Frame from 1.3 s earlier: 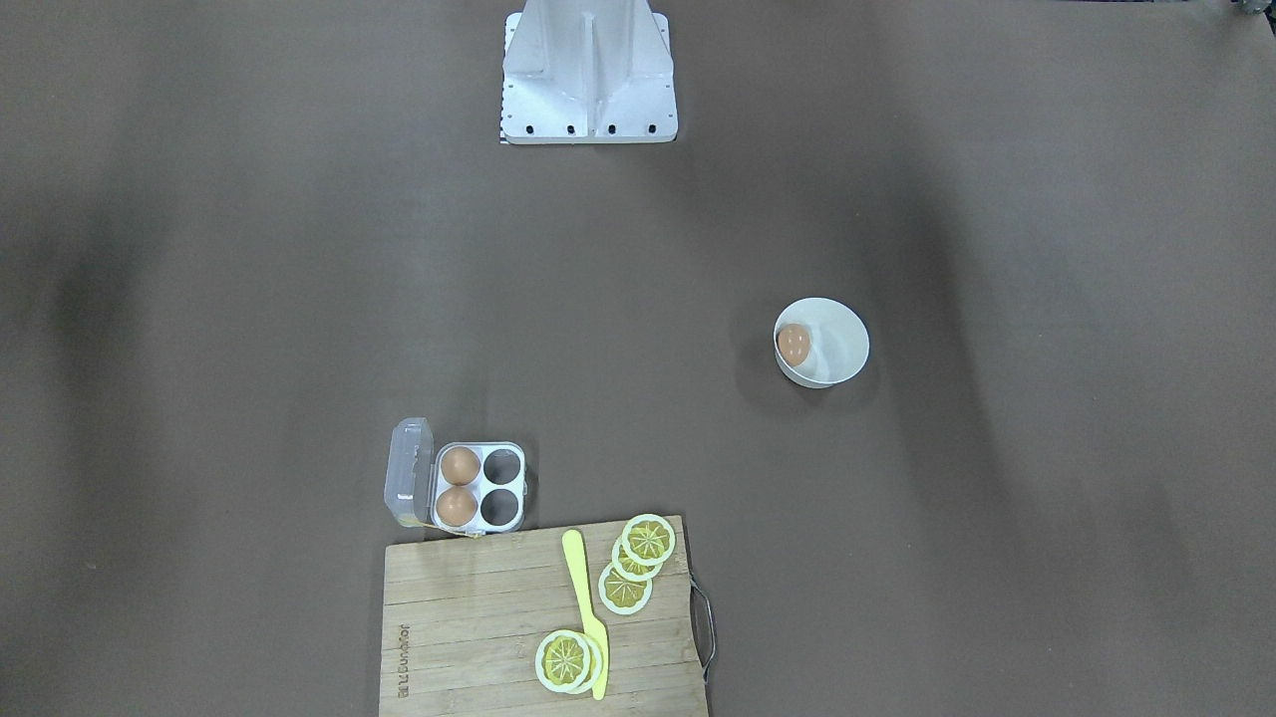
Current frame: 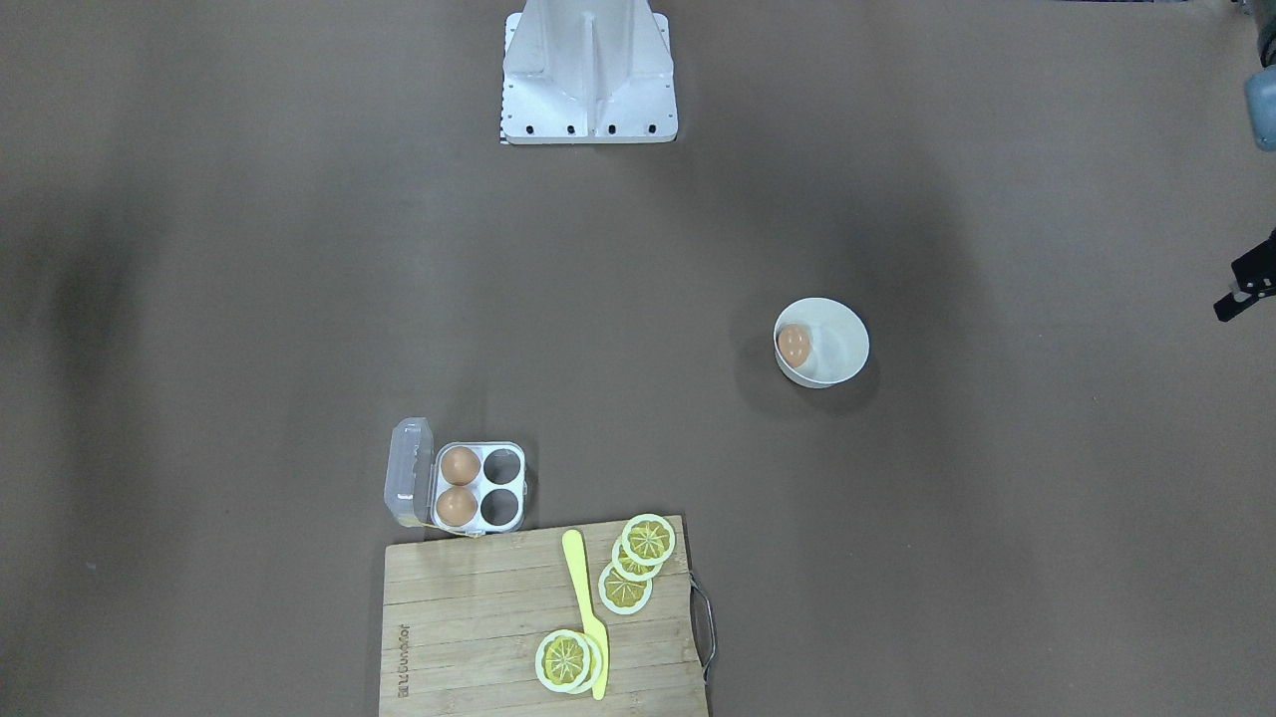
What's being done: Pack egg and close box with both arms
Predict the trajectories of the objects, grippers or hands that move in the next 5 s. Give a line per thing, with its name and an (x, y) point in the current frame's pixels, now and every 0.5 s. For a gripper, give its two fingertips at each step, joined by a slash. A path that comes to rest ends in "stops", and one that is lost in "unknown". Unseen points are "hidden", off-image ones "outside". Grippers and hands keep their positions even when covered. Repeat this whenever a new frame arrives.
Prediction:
robot's left gripper: outside/(1221, 316) (1161, 356)/(1085, 330) (1047, 361)/(975, 331) (931, 341)/(867, 309) (858, 322)/(803, 302) (847, 328)/(798, 316) (838, 340)/(790, 329) (831, 345)/(785, 335) (823, 340)/(779, 330) stops

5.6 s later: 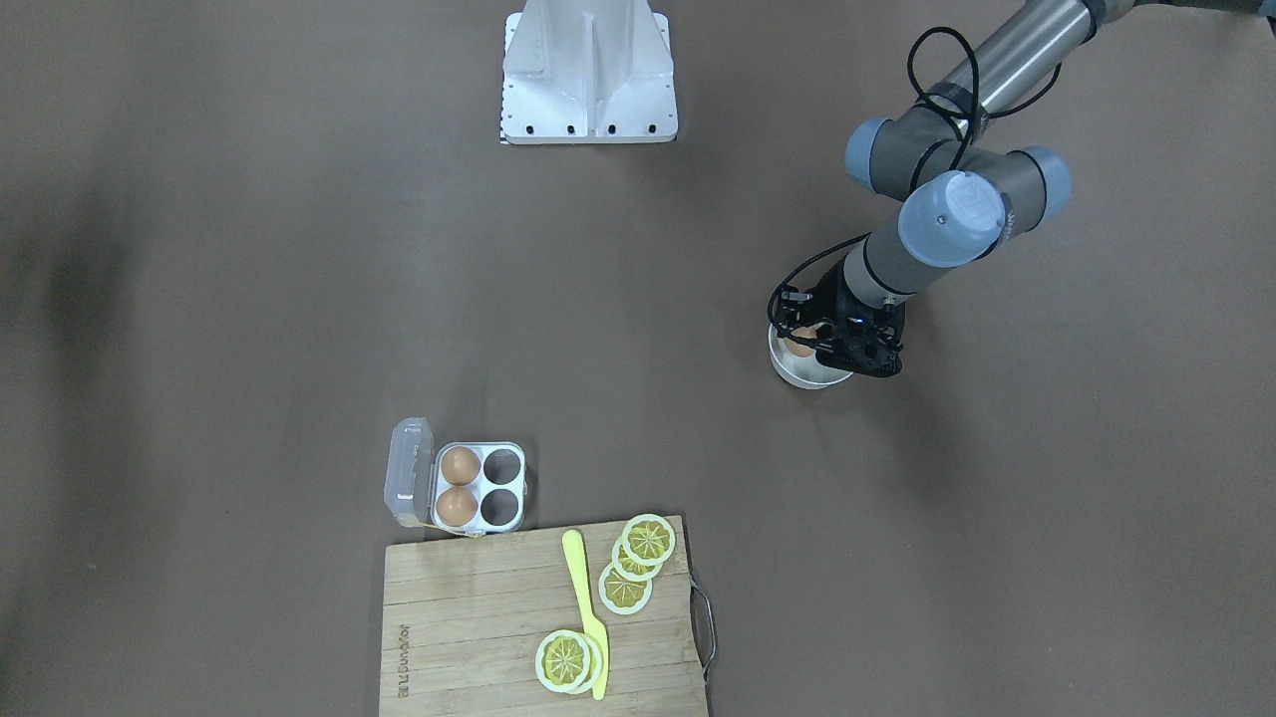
brown egg: (801, 341) (805, 343) (808, 345) (813, 343) (777, 351) (691, 372) (594, 396) (535, 409) (514, 416) (537, 437) (542, 447)
robot's left gripper: (812, 340)/(780, 332) (816, 345)/(785, 337) (816, 345)/(785, 337) (822, 344)/(789, 333) (792, 357)/(755, 344) (707, 398)/(667, 386) (601, 423)/(558, 411) (536, 418)/(492, 408) (526, 426)/(483, 417) (550, 448)/(506, 442) (571, 467)/(528, 463)

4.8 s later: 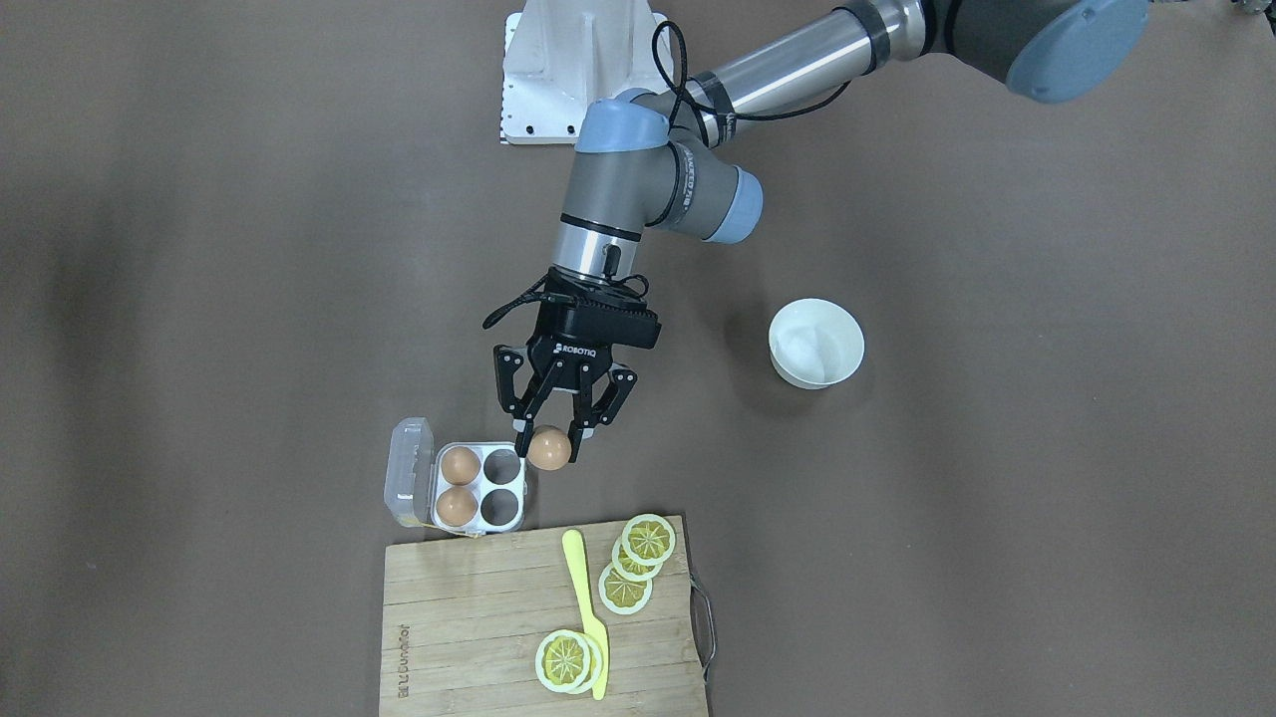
brown egg: (548, 448) (535, 447) (522, 446) (509, 444) (508, 451) (507, 457) (501, 458) stops
robot's left gripper: (565, 460)/(522, 456) (569, 473)/(525, 470) (550, 470)/(507, 467) (528, 455)/(485, 451) (522, 462)/(479, 459) (530, 471)/(486, 469) (533, 468)/(474, 466) (545, 461)/(459, 457) (574, 470)/(489, 459) (733, 496)/(650, 474) (928, 517)/(845, 489)
robot's right gripper: outside outside outside outside outside outside outside outside outside outside (134, 317)/(45, 348)

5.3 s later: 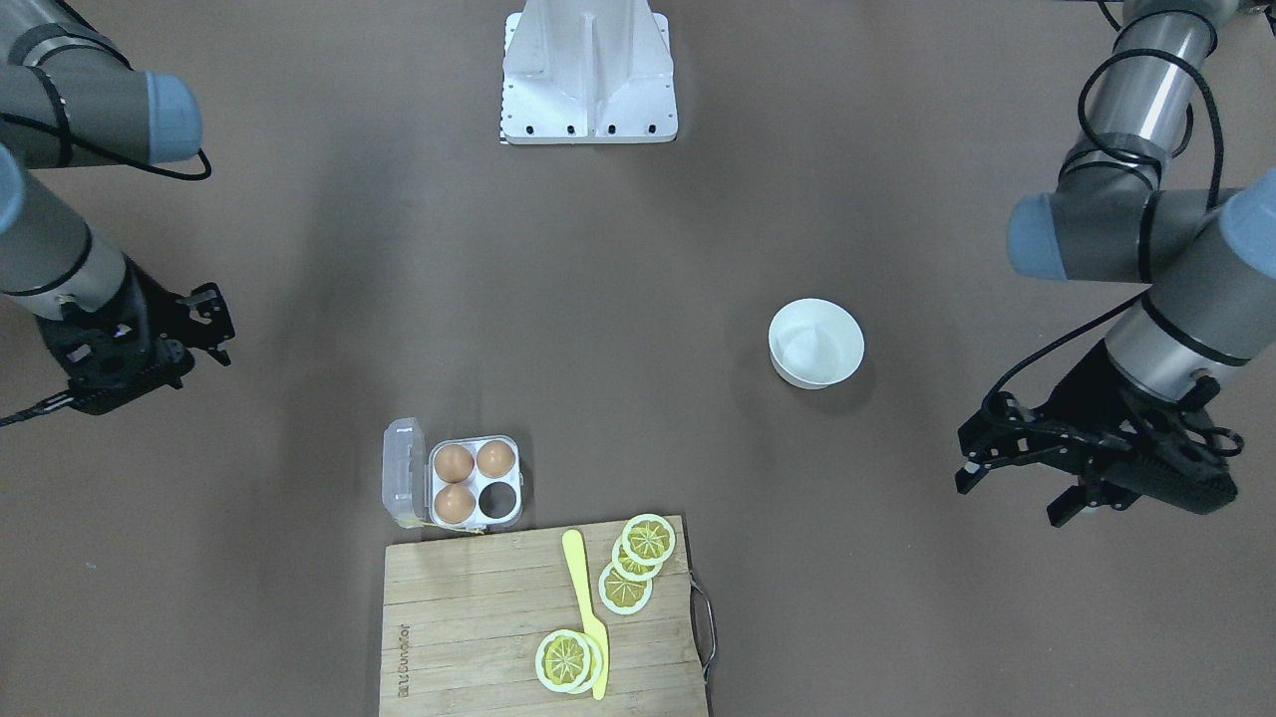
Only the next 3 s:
robot's left gripper: (1042, 519)/(957, 488) (1164, 507)/(1079, 473) (1194, 500)/(1110, 466) (1217, 496)/(1133, 462) outside/(1191, 452) outside outside
robot's right gripper: (220, 353)/(164, 379) (297, 402)/(263, 422) (356, 453)/(327, 474) (447, 429)/(419, 454) (407, 431)/(344, 477) (109, 482)/(9, 520) outside

